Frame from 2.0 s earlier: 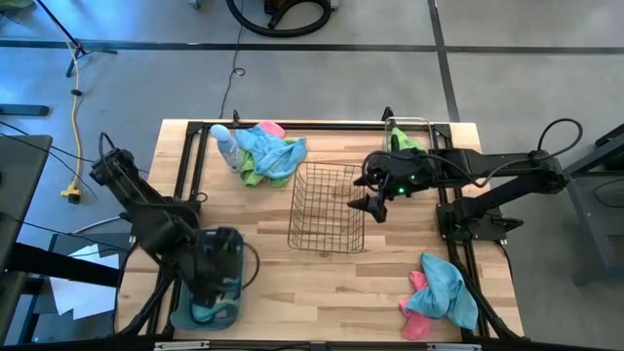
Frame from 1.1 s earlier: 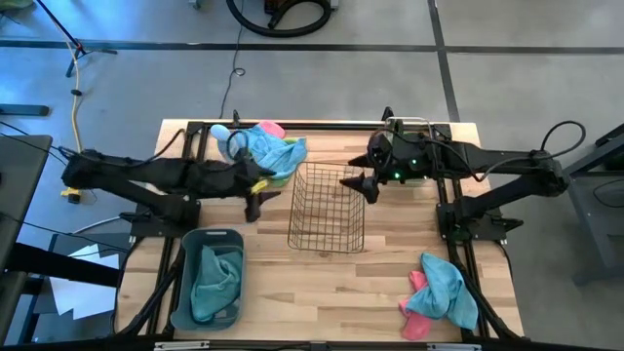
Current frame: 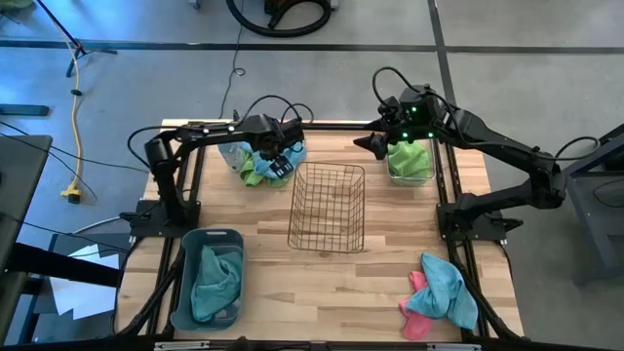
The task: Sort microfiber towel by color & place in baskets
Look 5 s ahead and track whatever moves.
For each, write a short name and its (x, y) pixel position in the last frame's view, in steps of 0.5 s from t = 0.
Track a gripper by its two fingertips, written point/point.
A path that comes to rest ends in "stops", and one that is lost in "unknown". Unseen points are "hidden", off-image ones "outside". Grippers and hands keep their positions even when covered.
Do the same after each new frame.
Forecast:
blue microfiber towel: (272, 153) (272, 153) (271, 150) (266, 135) (280, 144) (273, 188) (253, 253) (221, 252) (189, 250) (202, 258) (204, 275)
robot's left gripper: (267, 152)/(275, 163) (266, 152)/(272, 161) (270, 154)/(270, 154) (265, 117)/(265, 117) (261, 108)/(261, 108) (257, 171)/(257, 171) (231, 224)/(231, 224) (183, 251)/(183, 251) (150, 228)/(150, 228) (171, 241)/(171, 241) (171, 264)/(171, 264)
robot's right gripper: (354, 142)/(364, 129) (354, 139)/(365, 127) (354, 139)/(365, 127) (349, 131)/(358, 119) (346, 118)/(352, 108) (363, 129)/(362, 113) (368, 150)/(364, 130) (364, 148)/(364, 129) (363, 142)/(365, 125) stops

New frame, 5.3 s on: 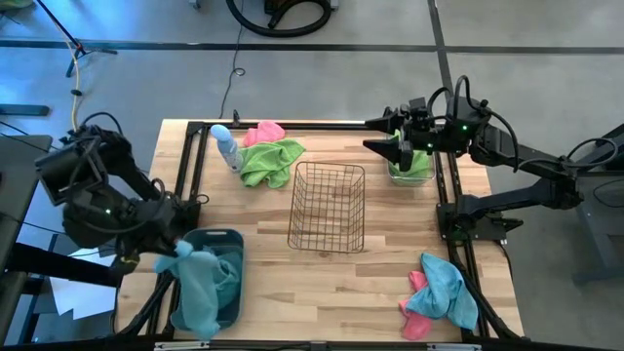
blue microfiber towel: (197, 288) (205, 284) (211, 284) (212, 287) (211, 290) (211, 292) (211, 289) (211, 284) stops
robot's left gripper: (179, 253)/(179, 253) (191, 243)/(191, 243) (210, 280)/(210, 280) (218, 277)/(218, 277) (221, 278)/(221, 278) (218, 276)/(217, 286) (221, 266)/(220, 283) (258, 197)/(262, 214) (276, 176)/(281, 189) (277, 184)/(281, 195) (279, 186)/(281, 198)
robot's right gripper: (363, 143)/(365, 125) (363, 145)/(365, 128) (363, 145)/(365, 127) (363, 147)/(365, 129) (363, 149)/(366, 132) (363, 151)/(366, 134) (363, 153)/(366, 133) (365, 160)/(368, 139) (380, 188)/(384, 170) (402, 249)/(413, 235) (423, 277)/(444, 269)

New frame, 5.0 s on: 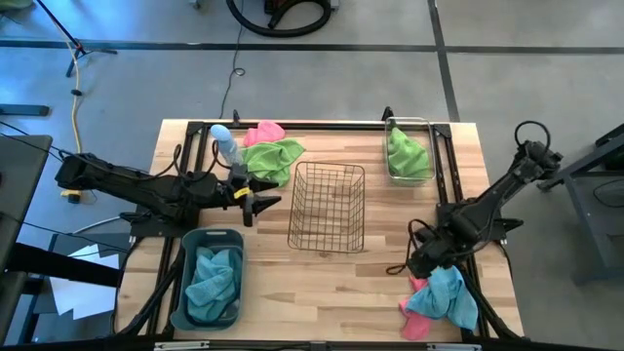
blue microfiber towel: (445, 292) (445, 294) (440, 286) (432, 273) (399, 253) (348, 229) (318, 213) (317, 211) (316, 207) (298, 194) (248, 204)
pink microfiber towel: (418, 305) (418, 305) (420, 306) (423, 308) (420, 303) (413, 292) (409, 286) stops
robot's left gripper: (279, 186)/(281, 198) (279, 186)/(281, 199) (279, 186)/(281, 199) (278, 184)/(281, 197) (275, 182)/(275, 195) (274, 184)/(272, 199) (288, 176)/(287, 196) (313, 189)/(308, 209) (324, 196)/(318, 216) (312, 190)/(312, 190) (251, 201)/(251, 201)
robot's right gripper: (423, 277)/(444, 269) (425, 296)/(446, 285) (431, 294)/(442, 286) (445, 270)/(445, 270) (411, 247)/(412, 247) (343, 226)/(343, 226) (322, 200)/(322, 200) (318, 193)/(318, 193) (315, 196)/(315, 196) (321, 198)/(319, 187) (345, 184)/(347, 164)

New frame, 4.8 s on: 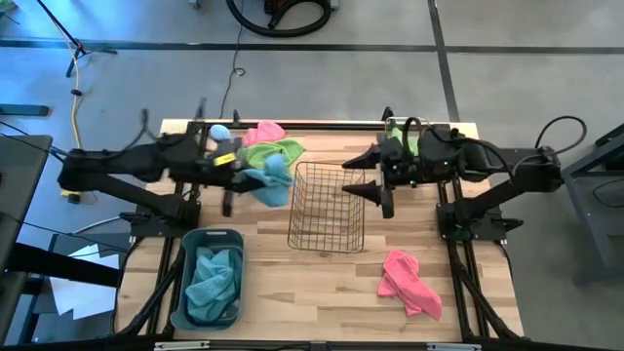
blue microfiber towel: (211, 284) (211, 284) (211, 285) (211, 287) (211, 289) (211, 290) (211, 290) (211, 290) (211, 290) (215, 289) (223, 287)
blue microfiber towel: (270, 181) (227, 248) (219, 269) (216, 276) (214, 284) (214, 286) (213, 284) (213, 282) (214, 280) (219, 279) (225, 276)
teal plastic basket: (209, 279) (209, 279) (209, 279) (209, 279) (209, 279) (209, 279) (209, 279) (209, 279) (209, 279) (213, 277) (222, 275)
robot's left gripper: (274, 181)/(274, 181) (232, 245)/(232, 245) (208, 275)/(208, 275) (222, 275)/(222, 275) (223, 277)/(223, 277) (228, 275)/(228, 276) (227, 274)/(227, 279) (221, 264)/(218, 280) (192, 279)/(190, 282) (218, 281)/(218, 282) (220, 279)/(220, 282)

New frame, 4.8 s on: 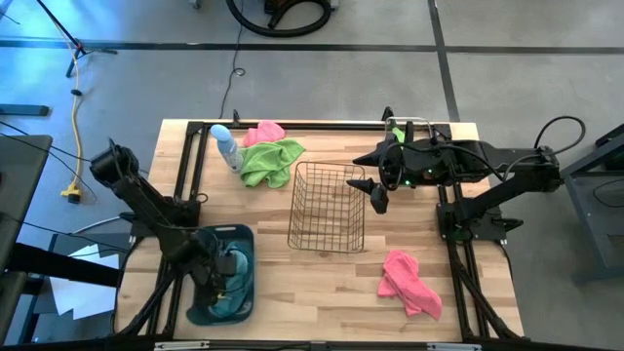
green microfiber towel: (269, 163) (269, 163) (269, 163) (269, 163) (269, 163) (269, 163) (269, 163) (269, 163) (269, 163) (271, 155) (276, 136)
robot's left gripper: (222, 280)/(222, 280) (213, 271)/(211, 280) (234, 220)/(235, 232) (249, 193)/(249, 205) (278, 181)/(278, 191) (289, 142)/(296, 151) (267, 147)/(274, 155) (264, 149)/(270, 158) (264, 148)/(269, 157) (263, 154)/(263, 155) (262, 120)/(262, 120)
robot's right gripper: (348, 182)/(353, 163) (348, 182)/(353, 163) (348, 182)/(353, 163) (346, 172)/(355, 156) (344, 169)/(353, 153) (361, 148)/(371, 133) (369, 140)/(377, 124) (370, 139)/(378, 125) (369, 137)/(378, 124) (369, 137)/(378, 124) (366, 133)/(375, 119)

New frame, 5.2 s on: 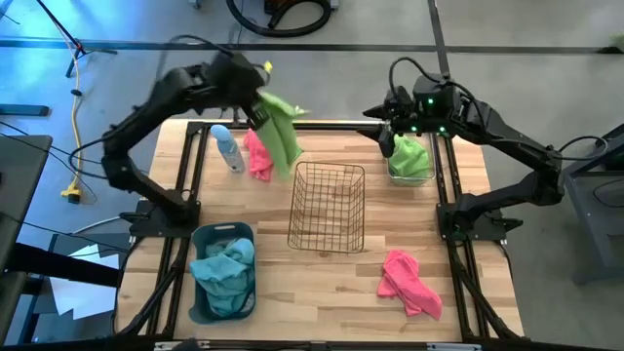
green microfiber towel: (278, 129) (288, 131) (297, 134) (310, 142) (315, 144) (335, 138) (384, 121) (401, 123) (408, 131) (406, 141) (406, 148)
robot's left gripper: (260, 98)/(260, 98) (287, 94)/(287, 94) (297, 98)/(297, 98) (317, 107)/(317, 107) (320, 101)/(320, 101) (310, 95)/(312, 102) (290, 109)/(293, 119) (281, 121)/(284, 129) (276, 112)/(280, 120) stops
robot's right gripper: (358, 131)/(364, 116) (335, 132)/(338, 116) (320, 148)/(321, 128) (308, 139)/(312, 118) (306, 148)/(307, 134) (323, 135)/(323, 135) (376, 107)/(376, 107) (408, 104)/(408, 104) (413, 109)/(413, 109) (410, 135)/(410, 135) (402, 151)/(402, 151)

